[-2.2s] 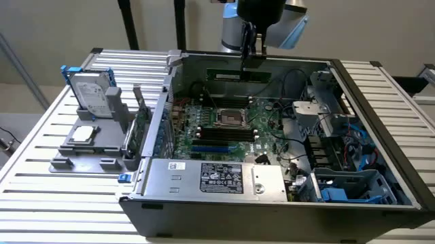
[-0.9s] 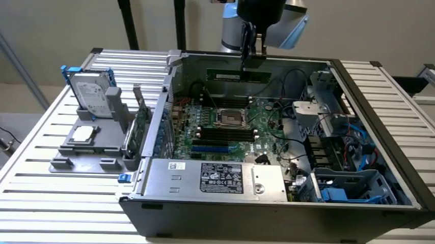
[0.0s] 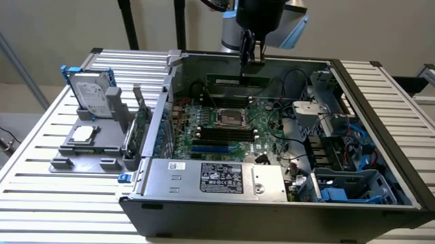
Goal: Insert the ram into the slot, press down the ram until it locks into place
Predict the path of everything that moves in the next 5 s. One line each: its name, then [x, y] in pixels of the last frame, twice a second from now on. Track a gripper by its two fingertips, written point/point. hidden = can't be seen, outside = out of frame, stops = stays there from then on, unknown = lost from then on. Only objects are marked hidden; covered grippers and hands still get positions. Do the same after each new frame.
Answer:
green RAM stick: [237, 81] [236, 84] [234, 88] [232, 92] [231, 95] [230, 98] [229, 101] [228, 104] [228, 108] [228, 112] [228, 115]
gripper: [243, 82]/[243, 83] [241, 86]/[241, 87] [239, 89]/[240, 90] [238, 92]/[238, 93] [236, 96]/[236, 97] [234, 99]/[235, 100] [233, 102]/[234, 103] [233, 105]/[233, 106] [232, 109]/[232, 110] [232, 112]/[232, 114] [232, 116]/[232, 117]

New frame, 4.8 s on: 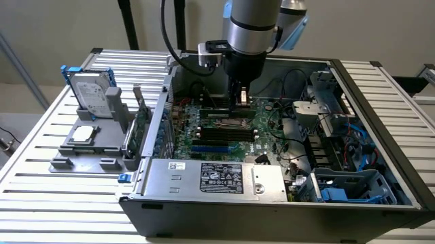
green RAM stick: [228, 114] [228, 117] [228, 120] [228, 122] [229, 125] [229, 127] [228, 128] stops
gripper: [232, 115]/[232, 116] [232, 118]/[232, 119] [233, 121]/[233, 122] [232, 123]/[232, 125] [233, 126]/[233, 127] [233, 129]/[233, 130] [233, 129]/[233, 130] [232, 131]/[233, 132] stops

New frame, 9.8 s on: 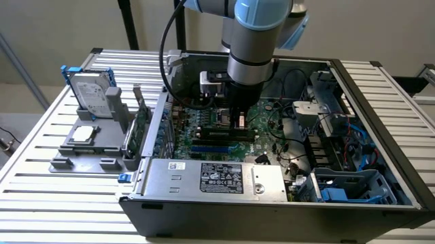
gripper: [232, 135]/[232, 136] [231, 135]/[231, 136] [232, 131]/[232, 135] [232, 125]/[233, 129] [232, 126]/[232, 126] [232, 126]/[232, 126] [232, 126]/[232, 126] [232, 126]/[232, 126] [230, 128]/[230, 128] [230, 130]/[230, 130] [229, 132]/[229, 133]

